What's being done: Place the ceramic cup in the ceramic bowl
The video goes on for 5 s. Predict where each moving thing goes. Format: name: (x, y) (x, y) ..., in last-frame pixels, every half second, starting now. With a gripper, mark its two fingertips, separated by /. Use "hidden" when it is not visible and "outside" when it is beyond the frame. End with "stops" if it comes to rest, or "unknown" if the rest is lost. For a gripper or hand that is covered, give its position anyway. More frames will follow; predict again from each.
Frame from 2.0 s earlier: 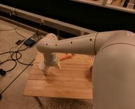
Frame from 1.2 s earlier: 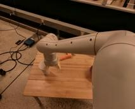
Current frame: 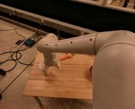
white cup: (45, 68) (45, 68) (45, 68) (45, 68) (45, 68) (45, 68) (45, 68) (45, 68) (46, 68) (47, 68) (50, 65)
robot's right gripper: (47, 72)/(60, 71) (47, 72)/(60, 71) (47, 72)/(60, 71) (47, 72)/(60, 71) (47, 68)/(60, 67) (45, 66)/(57, 64) (44, 65)/(56, 64) (46, 67)/(57, 66) (48, 69)/(54, 68) (52, 68)/(52, 68) (54, 65)/(55, 65)

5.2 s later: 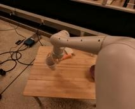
white cup: (51, 63) (61, 61) (71, 60) (80, 61) (89, 63) (95, 64) (98, 66) (98, 68) (98, 69) (99, 70) (99, 71)
robot's right gripper: (57, 64)/(57, 64) (67, 61)/(68, 62) (78, 62)/(78, 62) (88, 66)/(89, 67) (95, 68)/(96, 69) (100, 68)/(101, 69) (102, 72)/(103, 72) (101, 73)/(101, 74) (99, 71)/(103, 76) (97, 69)/(106, 81) (97, 69)/(106, 81)

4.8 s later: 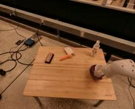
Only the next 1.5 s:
robot's right gripper: (97, 69)/(106, 82) (97, 68)/(107, 81) (91, 65)/(105, 76) (83, 64)/(99, 69)

